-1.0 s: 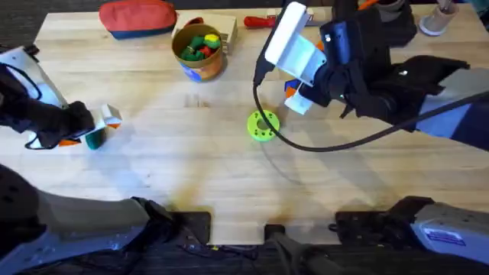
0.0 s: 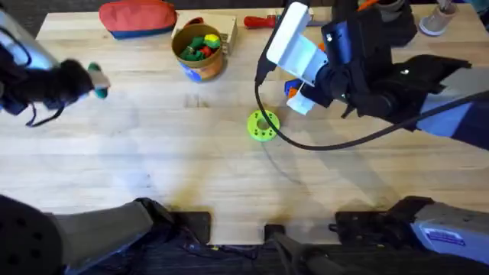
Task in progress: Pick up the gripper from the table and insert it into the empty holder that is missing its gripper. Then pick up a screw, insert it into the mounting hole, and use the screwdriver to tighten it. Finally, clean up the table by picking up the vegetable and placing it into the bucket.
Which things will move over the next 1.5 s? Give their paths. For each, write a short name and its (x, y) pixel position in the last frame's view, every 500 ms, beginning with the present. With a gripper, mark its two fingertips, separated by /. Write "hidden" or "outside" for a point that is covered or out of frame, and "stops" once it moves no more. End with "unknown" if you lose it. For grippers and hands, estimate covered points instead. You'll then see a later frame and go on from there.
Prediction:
green toy vegetable: (98, 80) (156, 52) (193, 42) (195, 53)
left gripper: (107, 81)/(95, 87) (167, 53)/(156, 60) (204, 39)/(190, 49) (206, 44)/(186, 58)
right gripper: (290, 102)/(296, 89) (290, 102)/(296, 89) (294, 98)/(300, 85) (299, 92)/(305, 79)

